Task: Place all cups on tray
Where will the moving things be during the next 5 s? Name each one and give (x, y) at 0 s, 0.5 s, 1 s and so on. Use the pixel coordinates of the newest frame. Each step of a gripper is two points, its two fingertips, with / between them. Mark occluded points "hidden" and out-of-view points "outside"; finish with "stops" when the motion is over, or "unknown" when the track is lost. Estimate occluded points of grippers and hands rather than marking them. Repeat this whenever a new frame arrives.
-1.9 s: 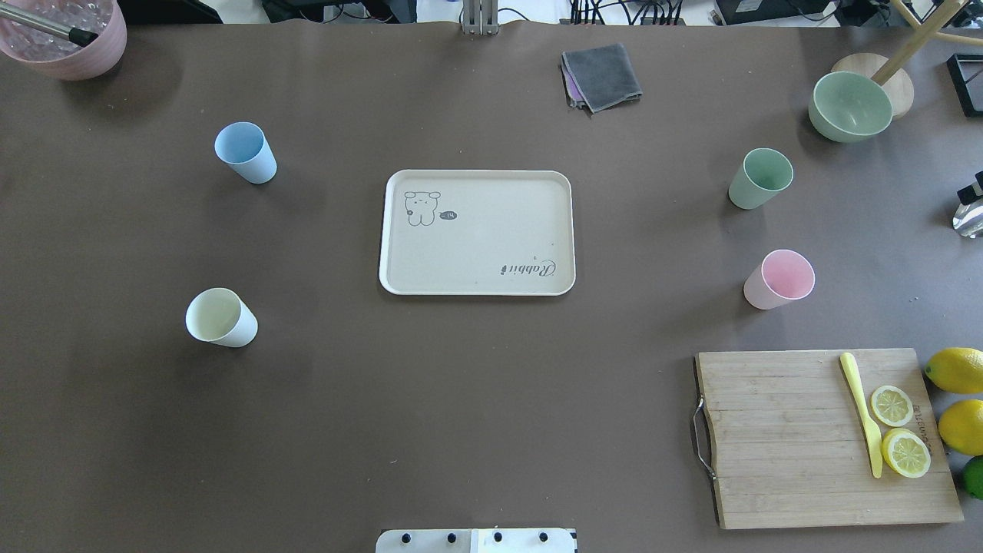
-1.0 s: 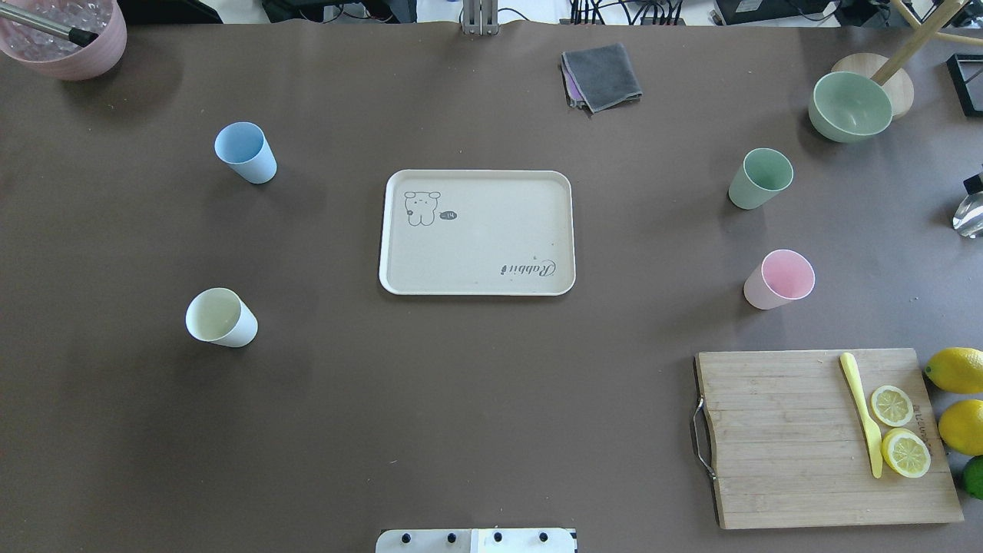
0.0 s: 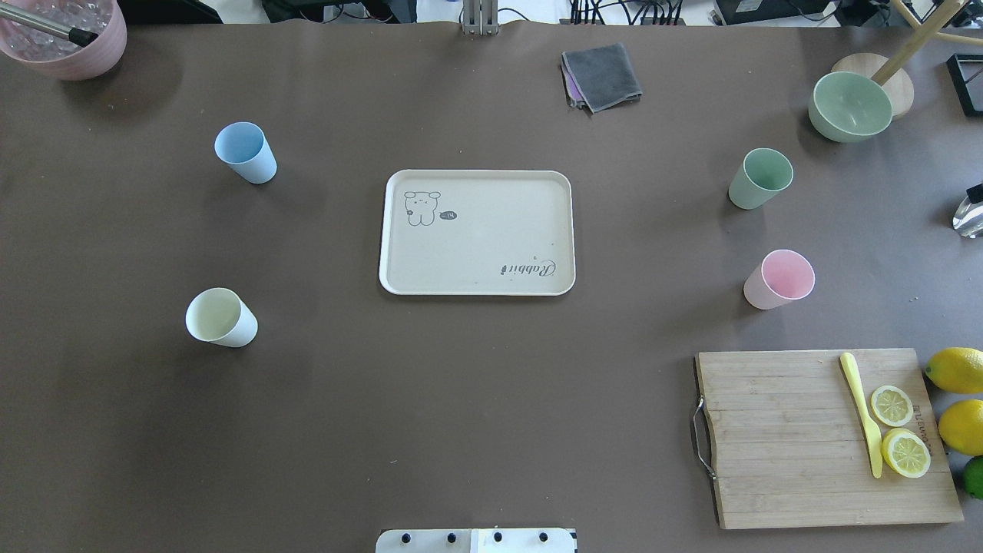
pink cup: (780, 280) (780, 280) (780, 280) (780, 280) (780, 280) (762, 273) (702, 251) (621, 236) (565, 240) (530, 246) (530, 246)
pale yellow cup: (221, 318) (221, 318) (221, 318) (221, 318) (221, 318) (221, 318) (221, 318) (221, 318) (221, 318) (228, 316) (272, 300)
robot's left gripper: outside outside outside outside outside outside outside (57, 267)/(117, 266) (154, 295)/(209, 295) (195, 313)/(219, 313) (250, 298)/(252, 298)
robot's right gripper: (976, 195)/outside (969, 199)/outside (887, 216)/(935, 207) (807, 254)/(854, 246) (793, 266)/(836, 258) (795, 274)/(818, 270) (767, 254)/(769, 254) (641, 233)/(642, 233) (570, 240)/(571, 240) (546, 242)/(560, 242) (548, 211)/(597, 212)

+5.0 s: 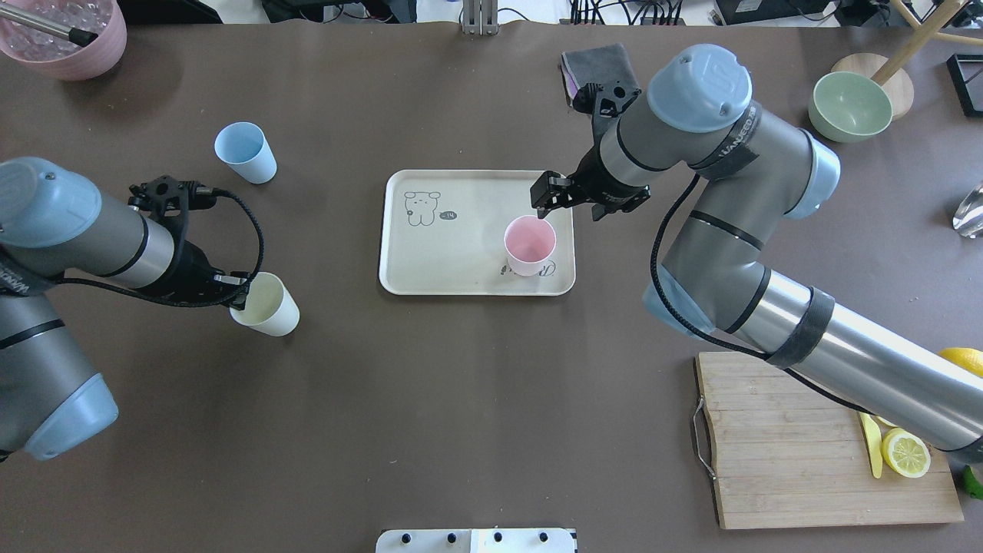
pale yellow cup: (264, 304) (374, 251) (420, 227) stops
green cup: (760, 178) (760, 178) (760, 178) (760, 178) (760, 178) (757, 178) (681, 173) (604, 168) (551, 184) (546, 189) (544, 190)
blue cup: (246, 152) (246, 152) (246, 152) (246, 152) (246, 152) (246, 152) (246, 152) (246, 152) (246, 152) (256, 152) (308, 137)
robot's left gripper: (242, 302)/(244, 302) (355, 246)/(357, 246) (401, 225)/(404, 224) (399, 220)/(435, 214) (375, 202)/(431, 194) (278, 161)/(334, 160) (199, 150)/(255, 155) (179, 148)/(235, 152) (179, 136)/(231, 140) (219, 152)/(243, 152) (274, 133)/(276, 133)
robot's right gripper: (545, 215)/(591, 216) (639, 169)/(696, 168) (725, 154)/(781, 149) (762, 157)/(818, 152) (775, 166)/(824, 163) (784, 173)/(802, 172) (753, 154)/(755, 154) (637, 148)/(639, 148) (575, 186)/(577, 186) (559, 184)/(583, 186) (609, 142)/(662, 148)

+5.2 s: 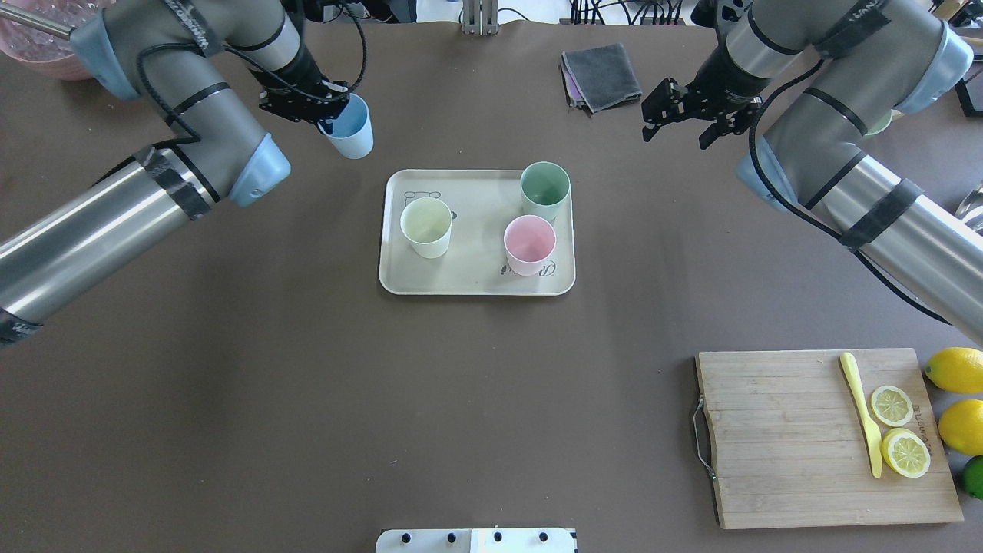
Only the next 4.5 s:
blue cup: (346, 126) (429, 162) (432, 173) stops
robot's left gripper: (326, 131)/(328, 130) (409, 157)/(411, 156) (372, 144)/(401, 143) (188, 112)/(243, 116) outside/(14, 111) outside outside outside outside outside
robot's right gripper: (645, 140)/(698, 145) (691, 146)/(743, 149) (697, 149)/(749, 151) (743, 135)/(796, 137) (863, 140)/(918, 136) (930, 155)/outside (979, 167)/outside outside stops

